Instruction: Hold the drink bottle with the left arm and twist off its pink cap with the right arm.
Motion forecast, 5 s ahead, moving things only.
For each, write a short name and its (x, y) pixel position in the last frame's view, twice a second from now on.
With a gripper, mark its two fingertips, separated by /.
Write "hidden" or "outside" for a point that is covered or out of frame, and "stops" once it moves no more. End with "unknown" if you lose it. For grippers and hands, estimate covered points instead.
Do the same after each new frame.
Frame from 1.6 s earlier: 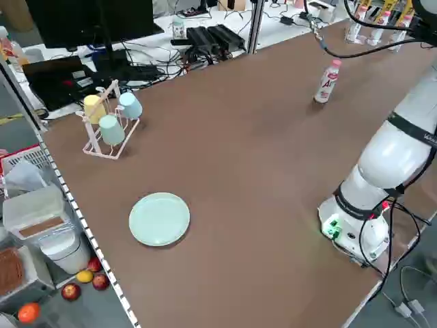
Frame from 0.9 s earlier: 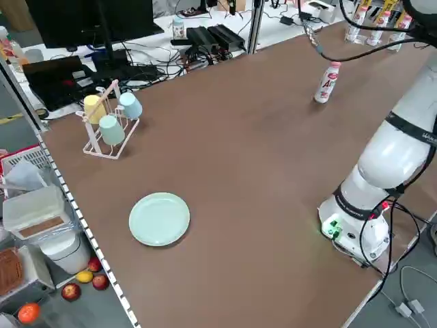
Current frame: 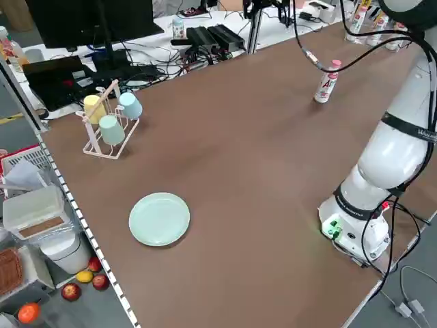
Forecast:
left gripper: (249, 22)/(274, 19) (268, 37)/(293, 35) (285, 50)/(310, 49) (297, 53)/(321, 53) (309, 56)/(332, 57) (317, 61)/(339, 64) (318, 63)/(340, 68) (317, 65)/(340, 70) (317, 67)/(339, 73) stops

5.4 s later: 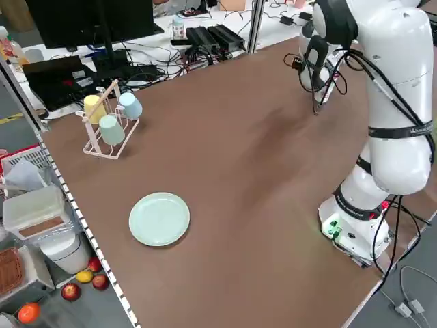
left gripper: (318, 70)/(341, 76) (318, 72)/(341, 79) (318, 73)/(341, 81) (318, 74)/(341, 83) (318, 75)/(341, 84) (318, 76)/(340, 84) (319, 76)/(338, 83) stops

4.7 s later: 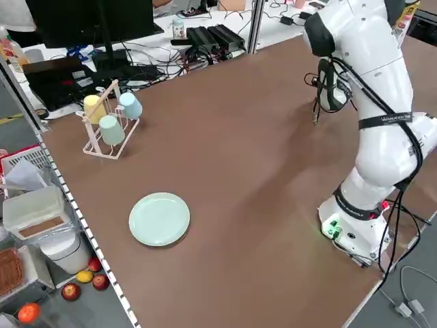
right gripper: (332, 40)/(352, 48) (330, 45)/(351, 53) (328, 51)/(349, 59) (326, 56)/(347, 64) (326, 57)/(346, 65) (326, 58)/(346, 66) (328, 59)/(343, 66) stops

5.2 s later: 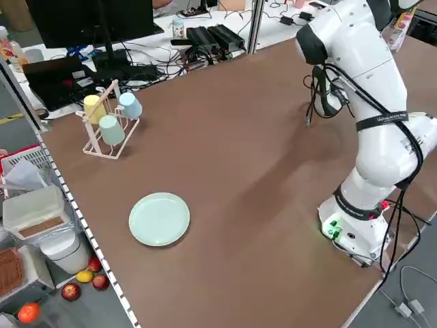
right gripper: (330, 61)/(340, 64) (330, 62)/(340, 63) (330, 63)/(339, 62) (330, 64)/(339, 61) (330, 65)/(338, 60) (331, 65)/(338, 60) (331, 65)/(337, 59) (332, 64)/(338, 58) (334, 61)/(339, 54) (336, 55)/(342, 49) (341, 48)/(347, 41)

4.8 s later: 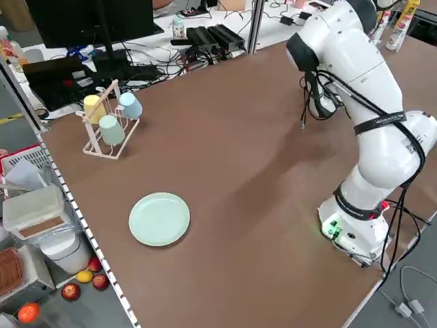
left gripper: (320, 77)/(333, 83) (317, 77)/(336, 83) (315, 76)/(338, 84) (314, 72)/(337, 81) (309, 68)/(333, 75) (304, 63)/(327, 68) (292, 56)/(317, 57) (280, 47)/(305, 45) (268, 39)/(292, 34) (257, 30)/(278, 24) (246, 28)/(266, 21)
right gripper: (338, 51)/(343, 45) (347, 42)/(352, 36) (355, 33)/(361, 27) outside outside outside outside outside outside outside outside

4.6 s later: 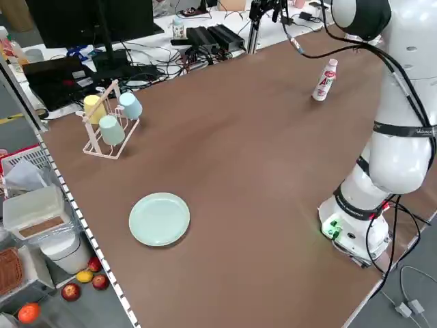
left gripper: (255, 29)/(275, 22) (243, 28)/(263, 21) (232, 27)/(251, 21) (223, 26)/(242, 20) outside outside outside outside outside outside outside

